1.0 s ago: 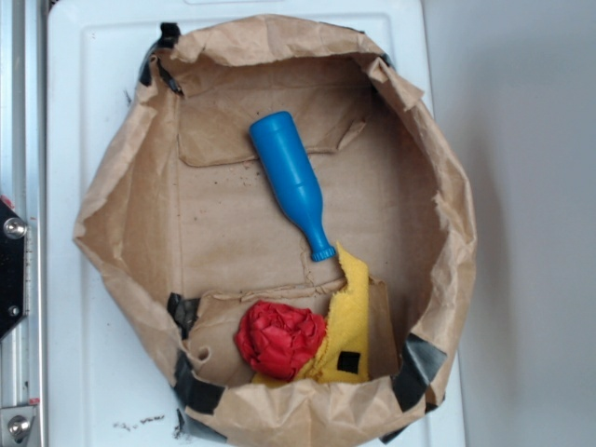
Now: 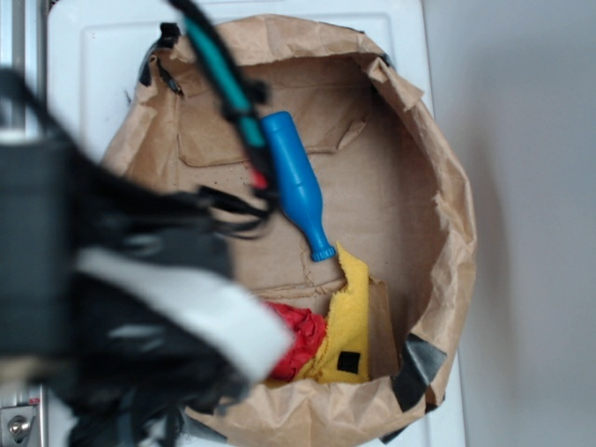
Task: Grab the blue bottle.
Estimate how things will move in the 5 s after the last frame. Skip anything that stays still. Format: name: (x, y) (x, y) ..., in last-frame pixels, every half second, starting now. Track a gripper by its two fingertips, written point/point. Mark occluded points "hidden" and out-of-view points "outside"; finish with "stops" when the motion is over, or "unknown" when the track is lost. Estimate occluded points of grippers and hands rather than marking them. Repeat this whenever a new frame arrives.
black robot gripper: (126, 428)/(228, 354) (241, 363)/(348, 286) (296, 317)/(402, 237) (296, 317)/(402, 237) (351, 274)/(451, 195) (361, 227)/(459, 149) (348, 186)/(449, 112) (263, 203)/(367, 143) (239, 190)/(331, 119) (255, 202)/(340, 132) (264, 206)/(339, 144)

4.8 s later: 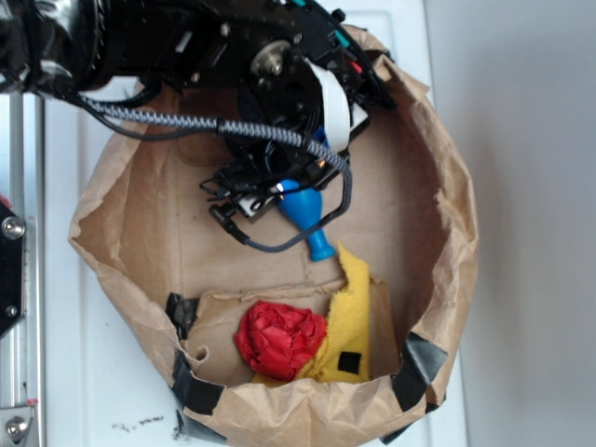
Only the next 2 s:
blue bottle: (292, 183) (295, 183) (293, 183) (287, 167) (283, 156)
black robot gripper: (264, 204)/(346, 133) (264, 209)/(329, 160) (270, 206)/(317, 169) (264, 199)/(308, 149) (261, 195)/(304, 138)

